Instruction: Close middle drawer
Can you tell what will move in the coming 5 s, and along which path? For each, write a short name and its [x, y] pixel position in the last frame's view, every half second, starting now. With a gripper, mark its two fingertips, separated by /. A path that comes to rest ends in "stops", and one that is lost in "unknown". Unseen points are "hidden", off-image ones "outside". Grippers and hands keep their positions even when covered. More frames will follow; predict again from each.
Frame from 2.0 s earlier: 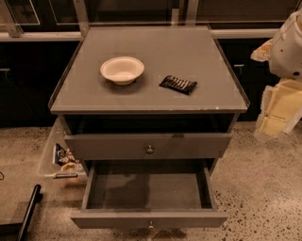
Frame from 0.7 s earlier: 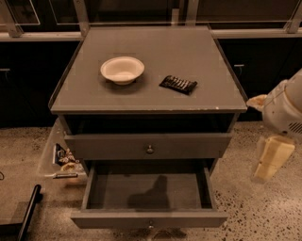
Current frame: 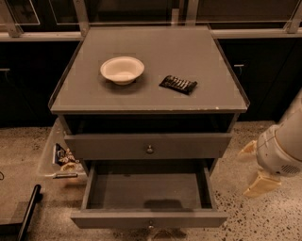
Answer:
robot gripper: [238, 157]/[245, 194] [235, 170]/[239, 186] [224, 184]/[225, 191] [212, 195]/[212, 200] [205, 198]/[206, 203] [199, 202]/[200, 206] [192, 209]/[193, 213] [187, 217]/[188, 221] [183, 223]/[184, 227] [183, 220]/[183, 224] [185, 221]/[186, 225]

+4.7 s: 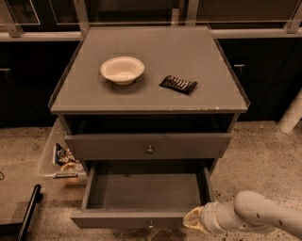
grey middle drawer with metal knob: [149, 193] [149, 191] [149, 190] [149, 190] [149, 190] [149, 181] [149, 177] stops
robot gripper: [184, 220]/[184, 224] [186, 222]/[187, 226] [187, 222]/[188, 231] [188, 220]/[187, 236] [188, 218]/[187, 239] [190, 206]/[187, 239] [188, 203]/[187, 227] [183, 200]/[184, 206] [182, 185]/[183, 189] [184, 178]/[184, 181] [185, 183]/[185, 187]

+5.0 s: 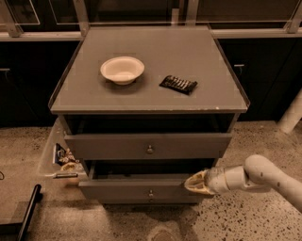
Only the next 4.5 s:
grey middle drawer with metal knob: [149, 175] [149, 175] [149, 175] [149, 175] [149, 175] [149, 175] [149, 175] [149, 175] [149, 171] [149, 166]
robot gripper: [185, 183]/[185, 187] [186, 191]/[187, 195] [187, 199]/[188, 202] [185, 195]/[186, 199] [184, 192]/[185, 195] [183, 191]/[184, 194] [183, 193]/[184, 196] [183, 193]/[184, 196] [185, 186]/[185, 204] [187, 175]/[188, 215]

